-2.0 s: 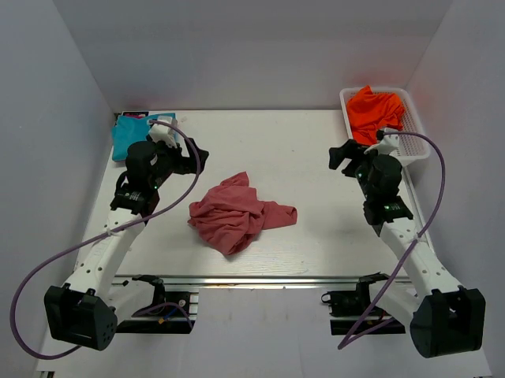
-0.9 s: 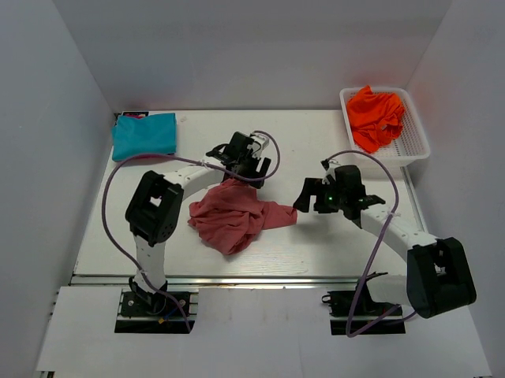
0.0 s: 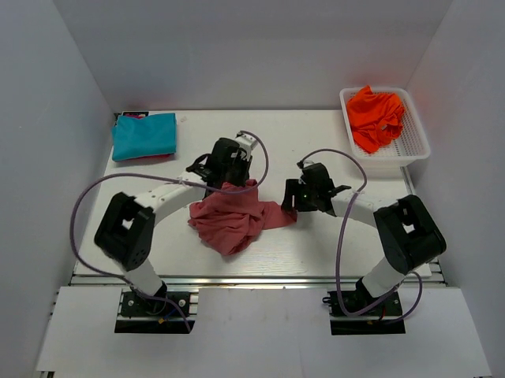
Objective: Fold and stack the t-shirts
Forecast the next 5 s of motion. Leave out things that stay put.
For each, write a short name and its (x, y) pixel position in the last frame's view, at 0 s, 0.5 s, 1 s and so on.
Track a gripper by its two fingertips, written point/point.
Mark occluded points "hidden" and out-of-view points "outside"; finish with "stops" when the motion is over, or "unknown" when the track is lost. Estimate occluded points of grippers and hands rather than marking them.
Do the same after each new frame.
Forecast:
dusty red t-shirt: (237, 215) (237, 214) (242, 215) (243, 213) (269, 176) (265, 164) (263, 167) (264, 171) (267, 178) (260, 184) (261, 185)
robot's left gripper: (249, 177)/(249, 177) (242, 156)/(260, 165) (252, 180)/(270, 191) (258, 183)/(258, 183) (236, 127)/(236, 127) (152, 108)/(152, 108) (82, 134)/(82, 134) (98, 128)/(98, 128) (167, 111)/(167, 111) (182, 147)/(200, 147) (192, 128)/(215, 129)
robot's right gripper: (282, 207)/(297, 207) (288, 198)/(288, 198) (294, 197)/(294, 197) (297, 194)/(297, 194) (326, 154)/(326, 154) (394, 107)/(394, 107) (469, 108)/(469, 108) (484, 103)/(484, 103) (402, 94)/(402, 94) (336, 146)/(337, 147) (318, 136)/(342, 136)

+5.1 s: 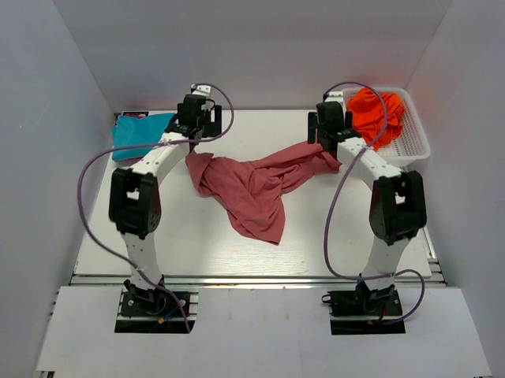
dusty red t-shirt: (261, 185) (261, 185) (261, 185) (259, 180) (254, 182) (253, 183) (256, 179) (259, 165) (265, 141) (269, 158) (271, 202)
robot's left gripper: (193, 127)/(217, 129) (268, 194)/(284, 208) (273, 229)/(287, 244) (264, 232)/(264, 232) (217, 204)/(217, 204) (204, 199)/(204, 199) (201, 197)/(201, 197) (186, 140)/(186, 140) (113, 79)/(113, 79) (64, 86)/(64, 86) (158, 104)/(158, 104)
robot's right gripper: (317, 136)/(341, 136) (322, 155)/(345, 159) (340, 157)/(361, 167) (334, 161)/(357, 168) (318, 175)/(340, 179) (316, 174)/(334, 178) (331, 187)/(331, 187) (343, 131)/(343, 131) (433, 56)/(433, 56) outside (390, 83)/(390, 83)

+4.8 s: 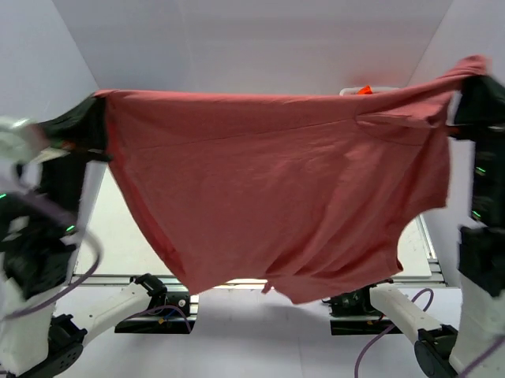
dusty red t-shirt: (274, 183) (267, 232) (263, 225) (262, 223) stops
robot's left gripper: (103, 89)/(103, 89) (195, 152)/(195, 152) (199, 147)/(199, 147) (186, 149)/(207, 148) (186, 162)/(207, 158) (189, 171)/(207, 167) (199, 167)/(204, 166) (196, 170)/(202, 169) (194, 171)/(199, 170) (191, 171)/(194, 170) (196, 172)/(196, 172)
robot's right gripper: (470, 60)/(470, 60) (338, 144)/(338, 144) (324, 140)/(324, 140) (310, 131)/(331, 135) (315, 139)/(338, 144) (315, 142)/(337, 147) (315, 143)/(337, 147) (315, 143)/(338, 148) (315, 145)/(338, 150) stops

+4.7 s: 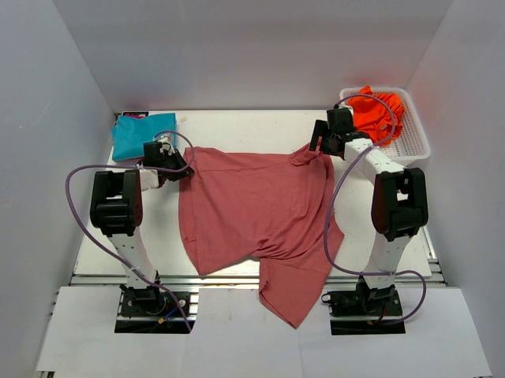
dusty red t-shirt: (261, 222) (261, 221) (260, 220) (260, 220) (260, 220) (260, 220) (260, 220) (260, 218) (261, 183) (261, 133) (280, 154)
robot's left gripper: (191, 172)/(194, 171) (197, 171)/(197, 171) (188, 145)/(188, 145) (187, 146)/(187, 146) (187, 147)/(187, 147) (187, 151)/(187, 151) (187, 153)/(187, 153) (187, 152)/(187, 152) (169, 120)/(169, 120) (123, 90)/(123, 90) (89, 99)/(89, 99)
robot's right gripper: (315, 148)/(337, 152) (316, 150)/(338, 154) (314, 143)/(335, 147) (300, 149)/(317, 149) (301, 155)/(317, 154) (298, 156)/(312, 157) (299, 147)/(307, 148) (303, 151)/(303, 151) (337, 88)/(337, 88) (402, 63)/(402, 63) (492, 57)/(492, 57)

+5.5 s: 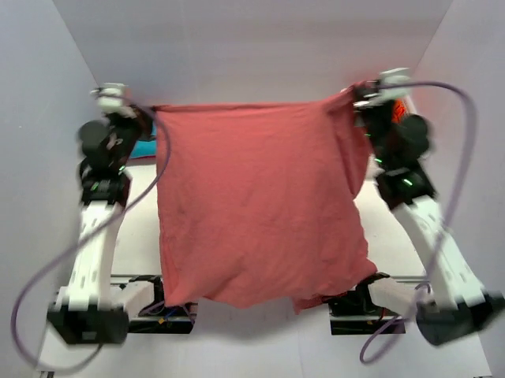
dusty red t-shirt: (264, 198) (267, 218) (267, 218) (267, 218) (268, 195) (268, 178) stops
robot's left gripper: (153, 107)/(153, 107) (173, 152)/(193, 149) (176, 154)/(196, 151) (198, 176)/(218, 174) (194, 147)/(212, 143) (191, 141)/(210, 138) (171, 187)/(193, 180) (168, 225)/(181, 218) (179, 224)/(179, 224) (177, 220)/(177, 220) (174, 220)/(174, 220)
robot's right gripper: (356, 86)/(356, 86) (293, 137)/(311, 130) (309, 142)/(333, 143) (318, 190)/(340, 194) (307, 159)/(328, 162) (304, 140)/(324, 140) (304, 154)/(324, 157) (307, 167)/(327, 171) (316, 189)/(338, 197) (318, 247)/(340, 255) (331, 261)/(332, 262)

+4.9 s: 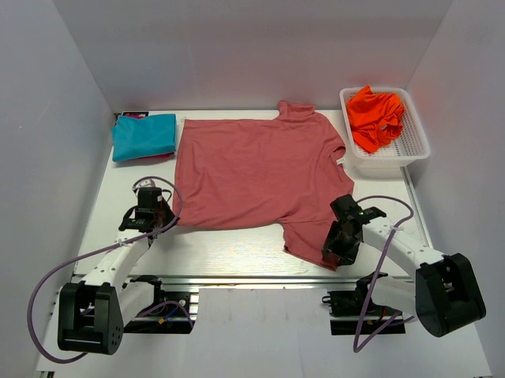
dusty red t-shirt: (268, 176) (268, 176) (265, 172) (264, 163) (262, 159) (261, 154) (261, 154) (260, 154) (261, 156) (264, 178) (266, 187)
robot's left gripper: (175, 219)/(175, 219) (173, 223)/(173, 223) (181, 202)/(181, 202) (177, 178)/(177, 178) (176, 167)/(176, 167) (174, 163)/(174, 163) (172, 162)/(187, 152) (178, 152)/(197, 142) (185, 179)/(202, 168) (170, 218)/(190, 206) (163, 203)/(183, 192)
robot's right gripper: (324, 258)/(337, 264) (335, 253)/(335, 253) (320, 214)/(320, 214) (328, 177)/(328, 177) (331, 162)/(331, 162) (333, 147)/(333, 147) (320, 141)/(331, 144) (314, 157)/(335, 161) (311, 178)/(329, 186) (323, 203)/(341, 214) (315, 200)/(334, 207)

